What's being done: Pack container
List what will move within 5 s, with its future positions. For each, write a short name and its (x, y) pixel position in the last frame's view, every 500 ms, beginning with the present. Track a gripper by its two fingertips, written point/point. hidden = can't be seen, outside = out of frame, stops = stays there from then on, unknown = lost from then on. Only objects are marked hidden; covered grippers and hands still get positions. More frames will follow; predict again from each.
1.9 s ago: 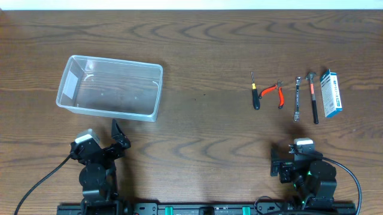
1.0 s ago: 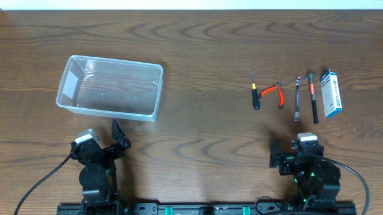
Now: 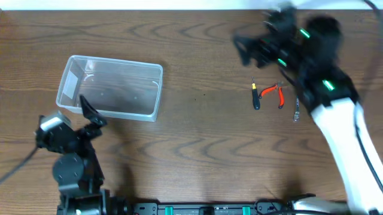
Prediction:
clear plastic container: (110, 88) (110, 88) (110, 88) (110, 88) (110, 88) (114, 91) (143, 82) (156, 82) (173, 77) (205, 73) (201, 89)
robot's left gripper: (51, 110)/(87, 95) (44, 109)/(78, 92) (59, 125)/(91, 111) (65, 124)/(97, 112) stops
robot's right gripper: (235, 37)/(266, 25) (178, 40)/(203, 32) (145, 69)/(175, 65) (147, 89)/(176, 89) (144, 98)/(171, 100) (153, 107)/(167, 108) (182, 111)/(193, 112) (205, 97)/(205, 97) (220, 85)/(220, 85) (255, 74)/(255, 74) (245, 84)/(245, 84)

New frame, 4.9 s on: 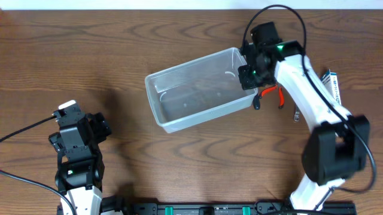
clear plastic container: (201, 90) (199, 85) (197, 80) (196, 76) stops
blue and white box: (331, 93) (331, 93) (331, 93) (331, 93) (331, 93) (331, 93) (333, 94) (314, 58) (252, 46) (219, 61) (222, 71)
robot's right gripper: (246, 82)/(246, 82) (240, 83)/(240, 83) (234, 87)/(249, 89) (279, 56)/(310, 60) (333, 75)/(362, 80) (321, 91)/(339, 95) (330, 95)/(333, 96) (335, 60)/(338, 62) (234, 40)/(237, 40) (215, 66)/(218, 66) (224, 77)/(227, 78)

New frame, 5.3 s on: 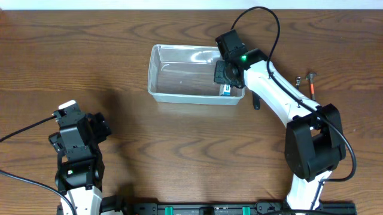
blue and white box: (226, 75) (220, 76) (203, 80) stops
small hammer: (313, 97) (313, 97) hidden (313, 97) (313, 97) (312, 98) (308, 88) (282, 48) (211, 56) (206, 69) (200, 72)
robot's right gripper: (224, 76)/(228, 77) (214, 68)/(229, 71) (258, 21)/(285, 28) (315, 70)/(338, 80) (307, 84)/(322, 87) (309, 89)/(314, 90) (311, 92)/(312, 92) (273, 33)/(274, 33) (201, 53)/(201, 52) (193, 59)/(195, 49) (257, 37)/(278, 32)

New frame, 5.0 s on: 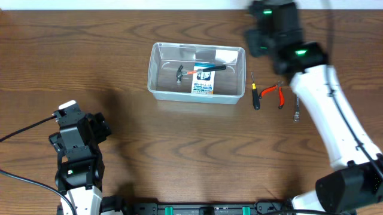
metal wrench: (297, 99) (297, 99) (297, 99) (296, 99) (266, 94) (228, 88) (189, 82) stops
robot's right gripper: (248, 34)/(268, 26) (290, 91)/(307, 96) (290, 99)/(302, 103) (294, 100)/(295, 100) (281, 59)/(282, 59) (188, 61)/(188, 60) (186, 84)/(187, 71) (247, 43)/(277, 29) (287, 91)/(307, 98) (283, 100)/(301, 104) (280, 102)/(287, 103)

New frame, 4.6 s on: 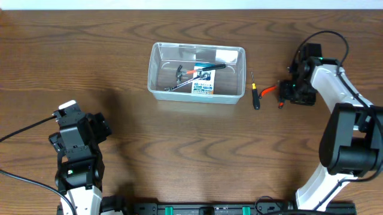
red-handled pliers: (274, 94) (274, 94) (275, 94) (217, 73) (181, 68) (177, 71) (173, 72) stops
robot's right gripper: (280, 100)/(298, 103) (283, 101)/(284, 102) (283, 102)/(284, 102) (231, 37)/(232, 36) (185, 56)/(186, 54) (183, 61)/(199, 36) (263, 60)/(293, 62) (259, 83)/(280, 84) (246, 95)/(266, 94) (254, 92)/(259, 92) (258, 90)/(261, 90)

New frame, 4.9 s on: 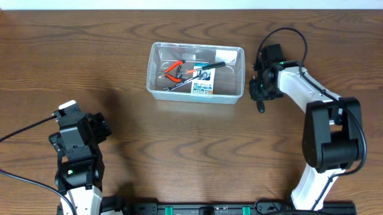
black and yellow screwdriver: (258, 94) hidden hidden hidden (195, 84) stops
robot's right gripper: (257, 95)/(259, 95) (218, 25)/(221, 23) (191, 80)/(192, 77) (191, 68)/(207, 42) (195, 45)/(229, 20) (201, 78)/(236, 45) (298, 77)/(349, 62) (292, 138)/(330, 135) (275, 139)/(305, 140) stops

